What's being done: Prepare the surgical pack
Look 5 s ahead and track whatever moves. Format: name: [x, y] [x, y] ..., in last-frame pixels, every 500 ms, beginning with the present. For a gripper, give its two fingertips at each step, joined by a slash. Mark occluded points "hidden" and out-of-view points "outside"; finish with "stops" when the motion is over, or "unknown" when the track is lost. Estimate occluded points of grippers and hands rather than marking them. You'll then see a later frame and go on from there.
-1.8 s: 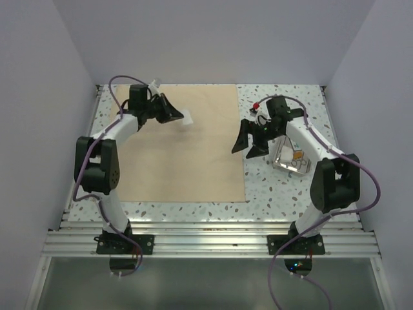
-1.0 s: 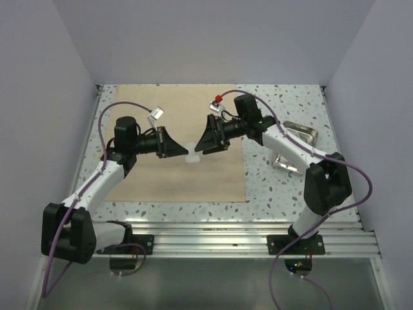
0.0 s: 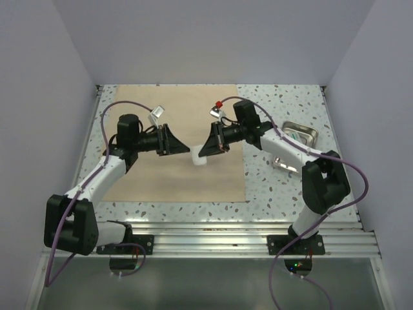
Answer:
white gauze pad: [199, 156] [259, 153] [285, 153] [285, 155] [285, 155] [284, 154] [280, 148] [244, 142] [191, 151] [172, 156] [169, 158]
steel instrument tray: [295, 148] [295, 148] [295, 148] [295, 148] [295, 148] [294, 147] [290, 142] [254, 135] [201, 142] [184, 147] [182, 150]
white and green packet: [296, 141] hidden hidden hidden [296, 141] [296, 140] [296, 136] [262, 128] [211, 136] [192, 141] [190, 144]
robot's left gripper: [186, 150]/[189, 149] [170, 152]/[176, 150] [170, 155]/[175, 154] [169, 156]/[175, 154] [170, 158]/[175, 156] [165, 159]/[171, 157] [161, 157]/[166, 156] [148, 153]/[155, 150] [141, 155]/[148, 151] [140, 154]/[147, 150] [139, 148]/[145, 144]
robot's right gripper: [200, 155]/[200, 155] [279, 143]/[279, 143] [283, 152]/[283, 152] [284, 155]/[287, 157] [301, 140]/[315, 148] [307, 151]/[315, 155] [307, 152]/[307, 153] [264, 137]/[264, 137] [209, 146]/[210, 147] [198, 158]/[200, 159] [193, 146]/[205, 151]

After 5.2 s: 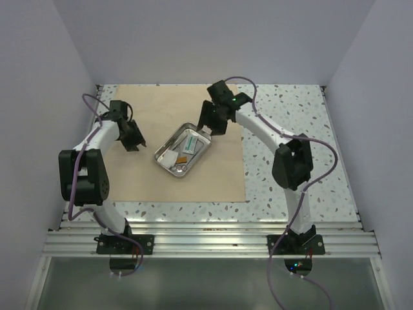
white gauze pad: [169, 158] [169, 158] [172, 160] [177, 165] stops
steel instrument tray: [183, 150] [183, 150] [188, 153] [194, 163] stops
beige wrapping cloth: [175, 143] [175, 143] [181, 147] [193, 157] stops
white and green packet: [190, 144] [190, 144] [196, 148] [204, 161] [205, 161] [205, 161] [205, 161] [205, 161] [205, 161] hidden hidden
robot's left gripper: [139, 149]/[145, 146] [143, 167]/[145, 166] [146, 166]/[148, 165] [158, 161]/[160, 159] [137, 161]/[142, 159] [143, 167]/[146, 165] [152, 166]/[155, 164] [149, 151]/[153, 149] [150, 162]/[153, 160] stops
robot's right gripper: [199, 130]/[211, 134] [218, 126]/[218, 126] [236, 147]/[237, 147] [243, 176]/[245, 176] [241, 163]/[246, 164] [236, 156]/[243, 157] [236, 155]/[248, 155] [222, 184]/[237, 175] [225, 193]/[228, 192] [208, 192]/[208, 192] [200, 189]/[200, 189]

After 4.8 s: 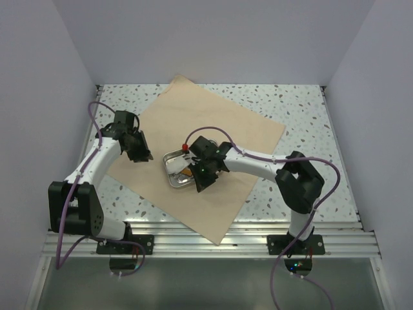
robot's left gripper: [149, 159]/[152, 158] [158, 173]/[158, 173] [165, 164]/[165, 164] [166, 161]/[166, 161] [162, 164]/[164, 163] [155, 165]/[157, 165] [157, 172]/[159, 171] [162, 174]/[164, 173] [164, 171]/[166, 170] [164, 166]/[166, 165] [151, 173]/[156, 171]
robot's right gripper: [199, 190]/[199, 190] [232, 150]/[232, 150] [228, 155]/[228, 155] [225, 154]/[225, 154] [227, 147]/[231, 146] [232, 156]/[241, 154] [216, 183]/[216, 183] [203, 189]/[203, 189] [201, 185]/[201, 185] [200, 182]/[202, 181] [215, 229]/[221, 221]

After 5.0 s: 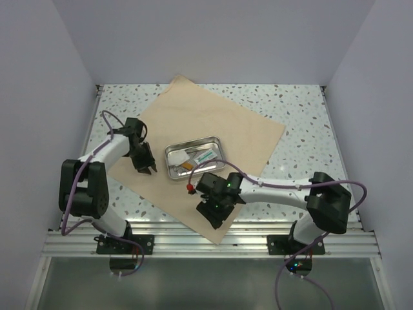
beige wrapping cloth: [192, 158] [192, 158] [192, 158] [192, 158] [190, 146] [188, 137] stops
robot's left gripper: [151, 173]/[156, 171] [150, 178]/[155, 176] [150, 179]/[155, 177] [150, 179]/[154, 177] [134, 146]/[139, 144] [134, 151]/[138, 149] [136, 152]/[140, 151] [136, 154]/[139, 152] [134, 154]/[138, 153] [135, 155]/[138, 153] [128, 155]/[133, 153]
robot's right gripper: [214, 227]/[220, 219] [217, 240]/[220, 235] [215, 245]/[220, 236] [218, 236]/[218, 236] [198, 162]/[198, 162] [191, 126]/[191, 126] [189, 120]/[189, 120] [186, 125]/[186, 125] [187, 135]/[188, 134] [184, 136]/[192, 132] [183, 131]/[191, 128]

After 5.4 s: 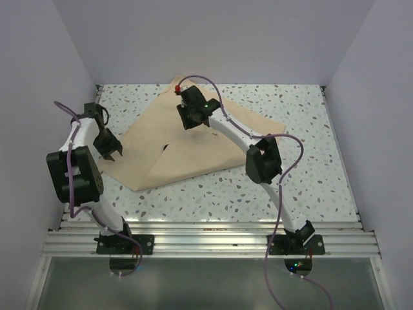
beige wrapping cloth: [188, 137] [188, 137] [188, 137] [188, 137] [188, 137] [188, 137] [189, 137] [191, 136] [194, 134] [197, 134] [198, 134]
robot's left gripper: [115, 160]/[121, 155] [97, 173]/[104, 165] [99, 169]/[106, 161] [105, 171]/[111, 164] [107, 168]/[107, 168] [107, 169]/[107, 169] [106, 165]/[106, 165] [114, 154]/[114, 154] [126, 145]/[126, 145] [141, 137]/[141, 137] [139, 136]/[139, 136]
robot's right gripper: [185, 127]/[189, 125] [178, 130]/[179, 130] [153, 164]/[153, 163] [154, 173]/[154, 173] [156, 179]/[156, 179] [155, 181]/[155, 181] [155, 184]/[155, 184] [155, 184]/[155, 184] [159, 165]/[159, 165] [233, 122]/[233, 122] [191, 144]/[191, 144]

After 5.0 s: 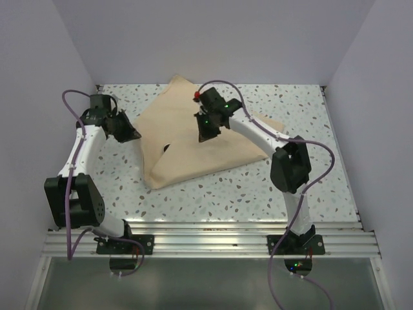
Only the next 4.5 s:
beige wrapping cloth: [198, 134] [197, 134] [196, 134] [196, 134] [197, 134] [199, 133] [202, 133] [205, 132] stops
robot's left gripper: [140, 136]/[140, 136] [136, 141]/[136, 141] [136, 144]/[136, 144] [137, 144]/[137, 144] [138, 138]/[138, 138] [142, 135]/[142, 135] [158, 131]/[158, 131] [176, 121]/[176, 121] [193, 122]/[193, 122] [200, 126]/[200, 126]
robot's right gripper: [201, 140]/[201, 140] [156, 168]/[156, 168] [155, 174]/[155, 174] [159, 176]/[159, 176] [162, 158]/[162, 158] [244, 129]/[244, 129] [239, 139]/[239, 139] stops

